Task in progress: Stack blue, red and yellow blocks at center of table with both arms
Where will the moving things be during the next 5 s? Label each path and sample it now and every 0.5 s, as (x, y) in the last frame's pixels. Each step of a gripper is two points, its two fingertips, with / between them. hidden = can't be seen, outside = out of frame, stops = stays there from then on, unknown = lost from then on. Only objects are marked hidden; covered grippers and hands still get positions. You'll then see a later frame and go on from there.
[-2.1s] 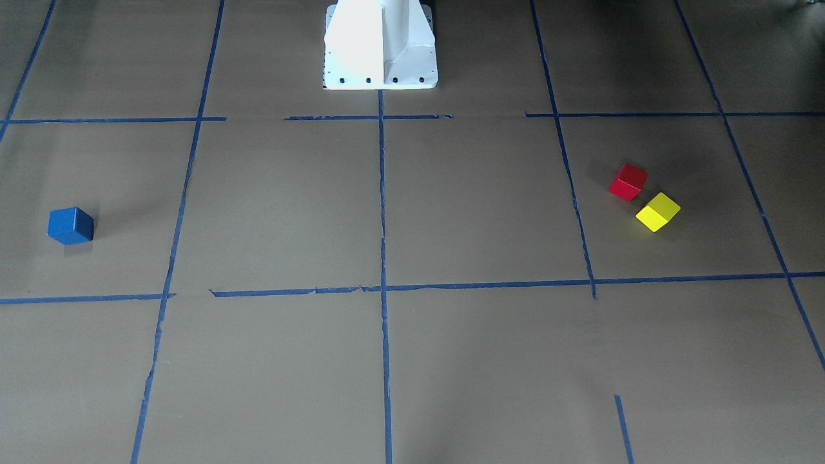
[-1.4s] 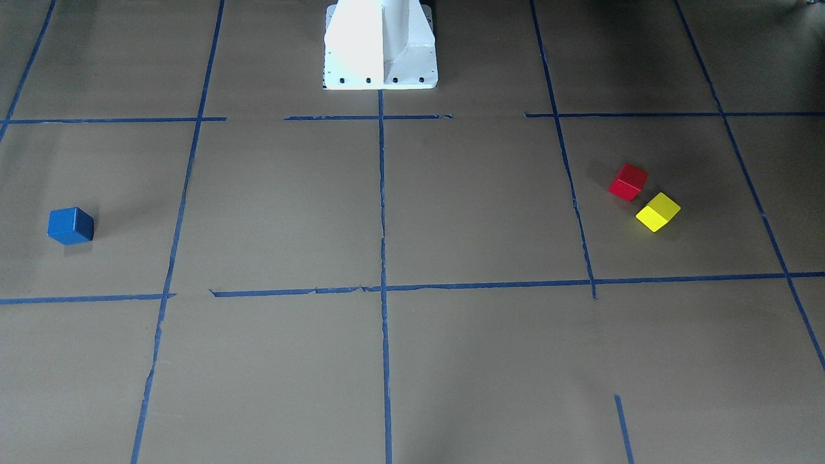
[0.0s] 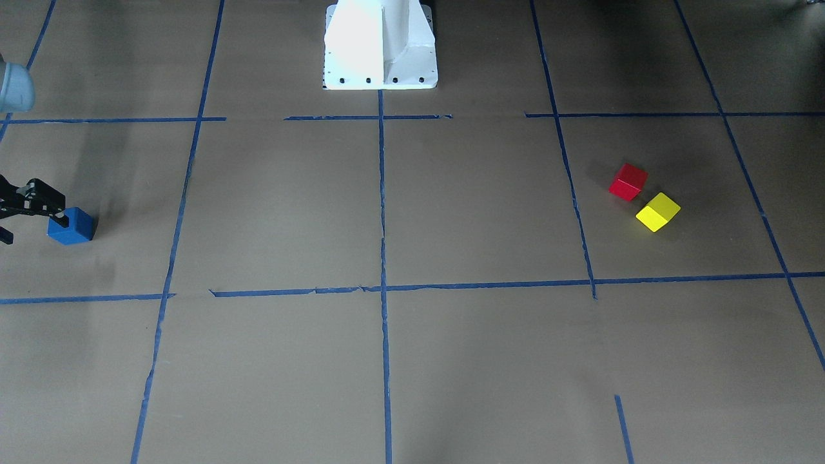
blue block: (71, 226) (71, 226) (71, 226) (101, 234) (151, 247) (238, 240) (355, 219) (388, 213) stops
robot's right gripper: (45, 239)/outside (56, 240)/(2, 256) (67, 239)/(15, 253) (67, 242)/(26, 253) (115, 263)/(85, 271) (255, 263)/(225, 268) (377, 232)/(349, 232) (400, 225)/(373, 225) (396, 229)/(370, 229) (396, 229)/(365, 229) (409, 229)/(360, 231)

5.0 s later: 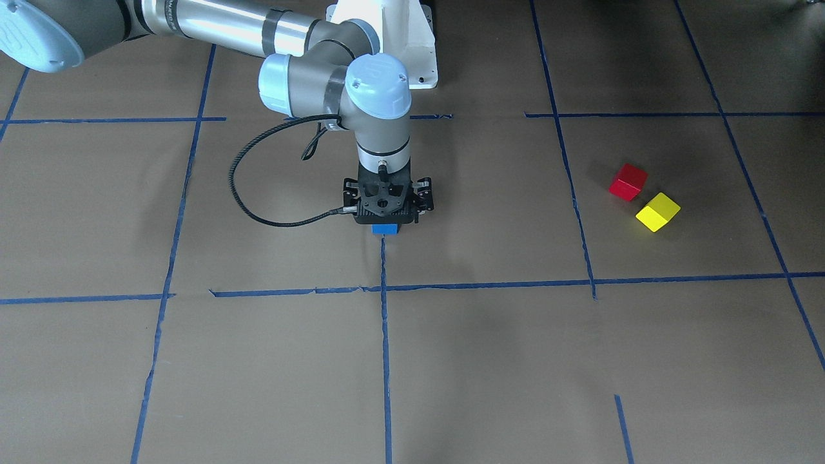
red block: (628, 182) (628, 182) (628, 182) (628, 182) (628, 182) (628, 182) (628, 182) (624, 181) (620, 181) (610, 180) (555, 177)
robot's left gripper: outside outside outside/(804, 161) (752, 185)/(707, 165) (689, 190)/(646, 173) (659, 191)/(617, 176) (647, 188)/(607, 173) (643, 187)/(604, 173) (634, 191)/(606, 181) (620, 191)/(596, 182) (562, 187)/(535, 181)
robot's right gripper: (411, 228)/(362, 229) (331, 249)/(274, 257) (119, 261)/(50, 283) outside outside outside outside stops

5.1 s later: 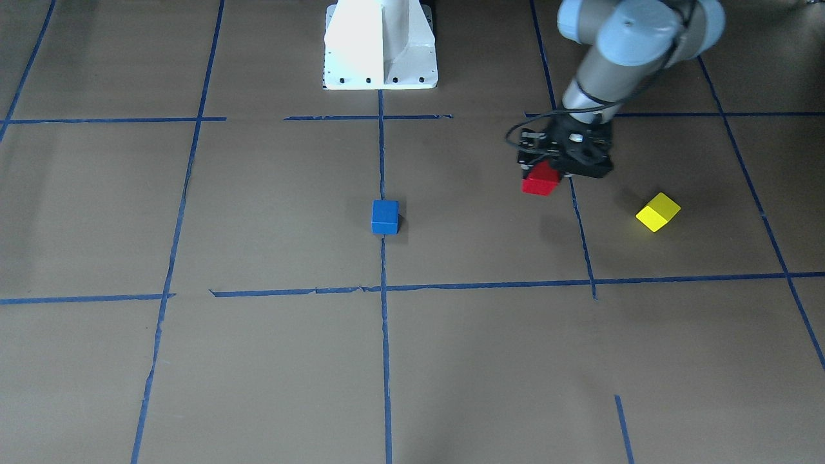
red block: (541, 177) (454, 179) (407, 185) (385, 193) (382, 199) stops
robot's left gripper: (540, 184)/(512, 179) (450, 184)/(422, 185) (408, 193)/(380, 195) (394, 201)/(365, 202) (391, 209)/(363, 209) (394, 212)/(366, 212) (396, 212)/(368, 213) (403, 210)/(360, 210) (421, 208)/(371, 206) (535, 224)/(484, 217) (679, 245)/(629, 225)

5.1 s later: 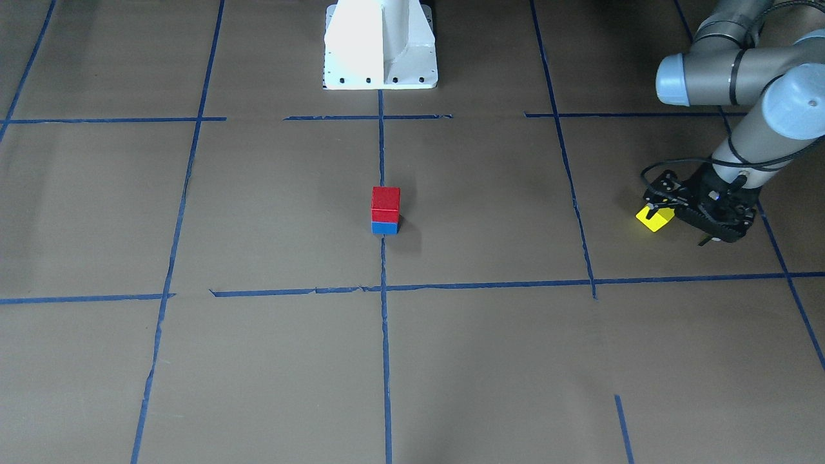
yellow block: (657, 211) (657, 211) (657, 211) (656, 211) (651, 209) (636, 208) (586, 211) (527, 208) (424, 183) (396, 181) (387, 185)
robot's left gripper: (697, 243)/(648, 220) (707, 230)/(665, 201) (694, 223)/(655, 195) (673, 221)/(637, 194) (664, 224)/(632, 202) (647, 223)/(625, 209) (602, 229)/(576, 222) (497, 211)/(469, 210) (417, 189)/(387, 189) (399, 194)/(369, 195) (398, 196)/(368, 196)

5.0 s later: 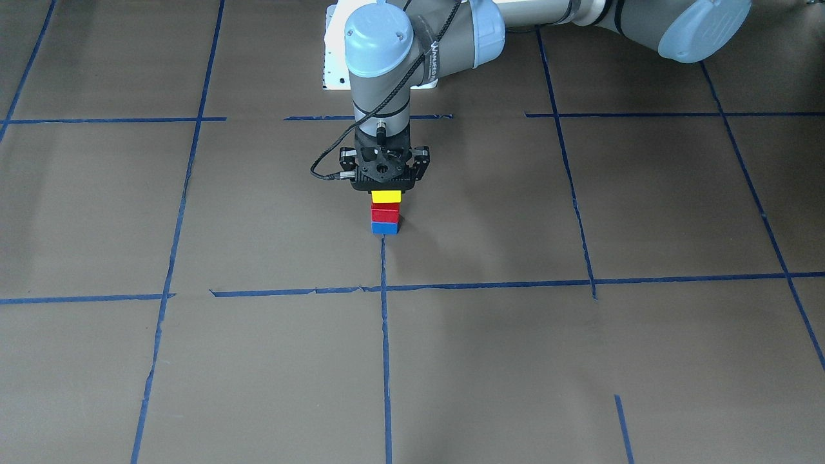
robot's left gripper: (398, 196)/(368, 196) (396, 201)/(367, 201) (397, 202)/(368, 203) (406, 200)/(359, 200) (405, 193)/(354, 192) (466, 185)/(413, 181) (619, 192)/(565, 185) (811, 165)/(753, 156) outside/(814, 126) stops

